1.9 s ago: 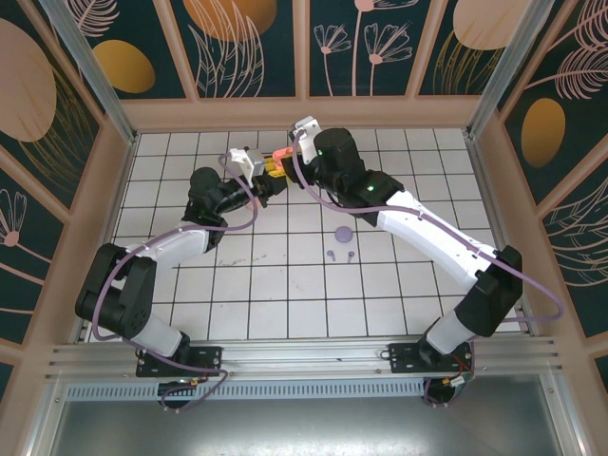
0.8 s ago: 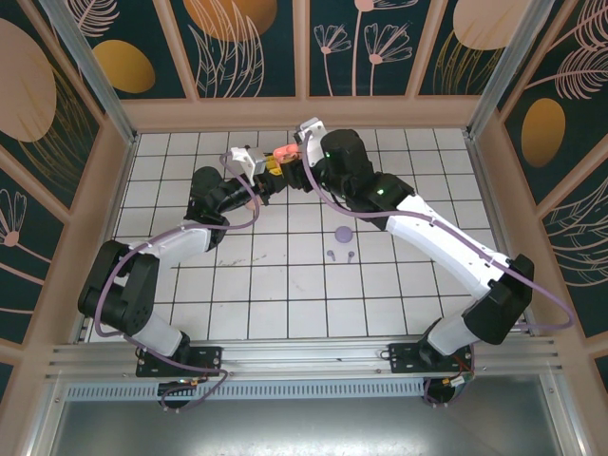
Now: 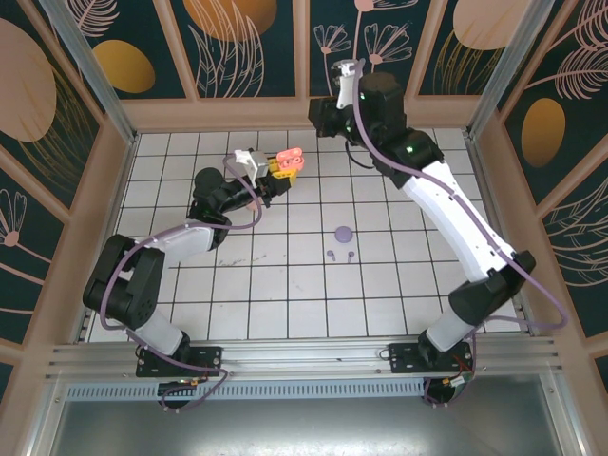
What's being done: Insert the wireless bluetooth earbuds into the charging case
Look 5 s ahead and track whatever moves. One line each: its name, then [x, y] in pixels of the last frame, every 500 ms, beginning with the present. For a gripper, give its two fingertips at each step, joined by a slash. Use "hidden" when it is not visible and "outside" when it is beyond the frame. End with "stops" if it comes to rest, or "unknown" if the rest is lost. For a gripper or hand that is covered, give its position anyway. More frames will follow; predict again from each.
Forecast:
pink charging case: [291, 160] [294, 166] [298, 173] [299, 180] [299, 187] [296, 191] stops
robot's left gripper: [293, 164]/[296, 170] [296, 171]/[299, 177] [298, 171]/[301, 176] [299, 170]/[303, 174] [298, 194]/[302, 193] [293, 195]/[300, 193] [270, 194]/[298, 190] [248, 146]/[280, 143] [212, 145]/[248, 138] [206, 157]/[241, 149] [209, 161]/[242, 148]
robot's right gripper: [310, 104]/[314, 104] [294, 125]/[294, 125] [290, 158]/[291, 158] [360, 154]/[361, 154] [361, 199]/[368, 202] [359, 198]/[374, 205] [359, 193]/[379, 201] [359, 204]/[381, 210] [350, 220]/[372, 223] [344, 226]/[366, 229] [331, 230]/[351, 233]

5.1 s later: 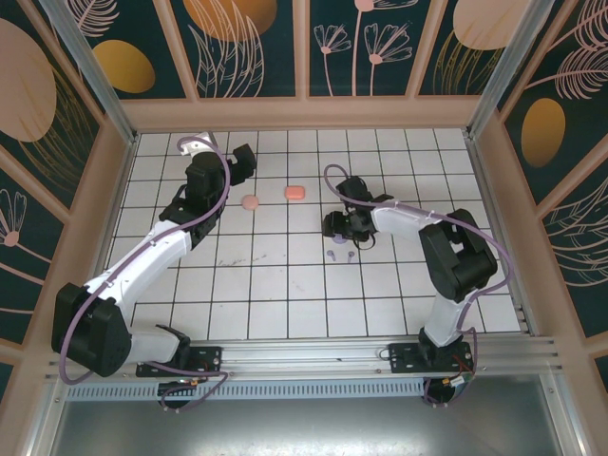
purple charging case: [340, 236] [338, 236] [338, 236] [340, 237] [340, 237] [340, 237] [335, 207] [326, 170] [315, 160] [305, 161] [295, 162]
robot's left gripper: [209, 161]/[242, 148] [214, 161]/[247, 151] [217, 161]/[251, 153] [218, 161]/[252, 154] [220, 162]/[253, 155] [221, 162]/[254, 155] [228, 181]/[259, 177] [266, 183]/[287, 187] [284, 176]/[296, 180] [291, 164]/[298, 166] [293, 163]/[298, 165]
robot's right gripper: [329, 231]/[349, 234] [328, 226]/[350, 227] [328, 230]/[350, 225] [328, 235]/[349, 229] [328, 238]/[347, 232] [332, 238]/[344, 234] [325, 218]/[338, 218] [321, 157]/[329, 166] [306, 148]/[312, 160] [297, 154]/[303, 166] [292, 154]/[299, 166]

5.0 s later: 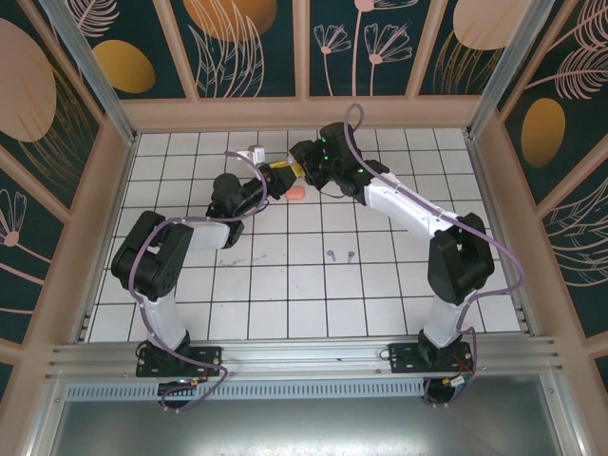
purple charging case: [295, 162] [295, 161] [295, 161] [295, 162] [296, 165] [307, 179] stops
robot's left gripper: [293, 163]/[298, 165] [292, 161]/[296, 163] [292, 160]/[294, 161] [292, 162]/[294, 163] [294, 168]/[296, 169] [302, 181]/[304, 182] stops
robot's right gripper: [292, 154]/[298, 166] [292, 153]/[298, 165] [291, 151]/[297, 163] [292, 151]/[298, 166] [321, 134]/[330, 155] [334, 174]/[348, 178] [314, 189]/[326, 186] [314, 187]/[326, 184] [326, 188]/[336, 187] [317, 185]/[325, 183] [315, 185]/[321, 184]

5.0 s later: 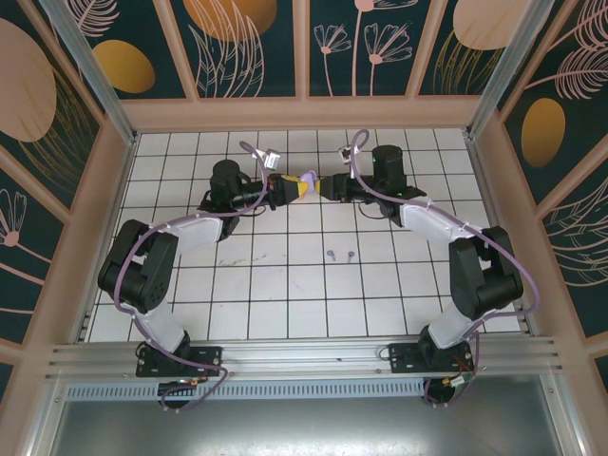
robot's right gripper: [315, 185]/[321, 184] [314, 178]/[319, 177] [314, 180]/[319, 179] [312, 178]/[315, 178] [313, 177]/[313, 177] [314, 176]/[315, 175] [315, 177]/[318, 176] [315, 177]/[318, 175] [331, 169]/[335, 168] [325, 177]/[328, 175] [321, 181]/[323, 180]

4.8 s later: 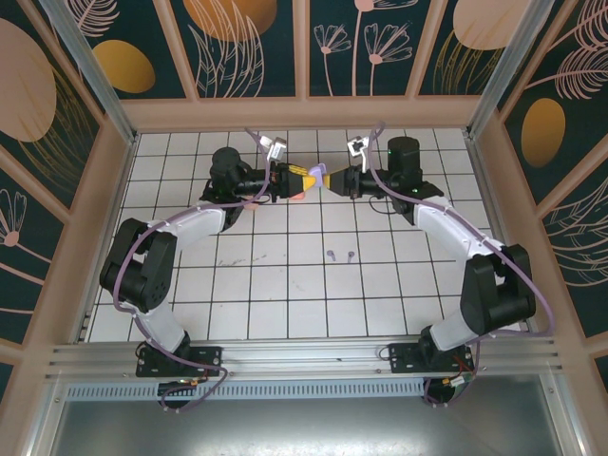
purple charging case: [316, 176] [316, 174] [315, 173] [315, 169] [320, 173] [319, 185] [307, 184] [301, 188] [300, 187] [300, 187] [298, 178]
robot's left gripper: [314, 177]/[314, 179] [313, 176]/[313, 178] [312, 176]/[313, 178] [312, 173]/[315, 181] [296, 167]/[310, 183] [290, 177]/[303, 193] [296, 184]/[304, 197] [298, 186]/[305, 197] [300, 190]/[304, 196] [301, 192]/[303, 196] [300, 198]/[302, 202]
robot's right gripper: [322, 180]/[325, 178] [321, 178]/[323, 177] [322, 177]/[323, 177] [323, 170]/[324, 169] [330, 174]/[330, 174] [329, 185]/[329, 185] [316, 183]/[316, 183] [311, 188]/[311, 188] [310, 187]/[310, 186] [310, 187]/[310, 187] [313, 181]/[324, 173]

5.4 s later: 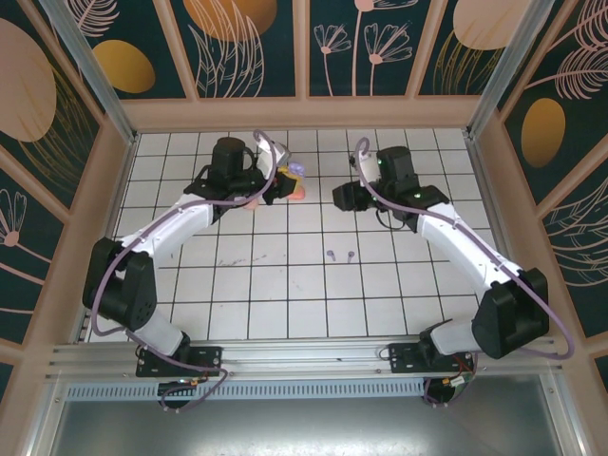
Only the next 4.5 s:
purple charging case: [295, 171] [281, 161] [268, 156] [267, 155] [266, 154] [267, 154] [271, 157] [275, 160] [279, 159] [280, 159]
robot's left gripper: [295, 175]/[299, 180] [283, 162]/[287, 167] [271, 156]/[276, 161] [269, 154]/[274, 159] [269, 154]/[274, 159] [269, 156]/[274, 161] [271, 159]/[276, 165] [276, 161]/[281, 167] [282, 158]/[287, 164] [283, 159]/[288, 165]
robot's right gripper: [334, 194]/[348, 190] [328, 237]/[341, 236] [324, 249]/[335, 247] [325, 252]/[335, 250] [326, 254]/[334, 252] [328, 252]/[331, 251] [320, 175]/[322, 175] [306, 131]/[309, 131] [283, 154]/[285, 153] [282, 157]/[284, 155]

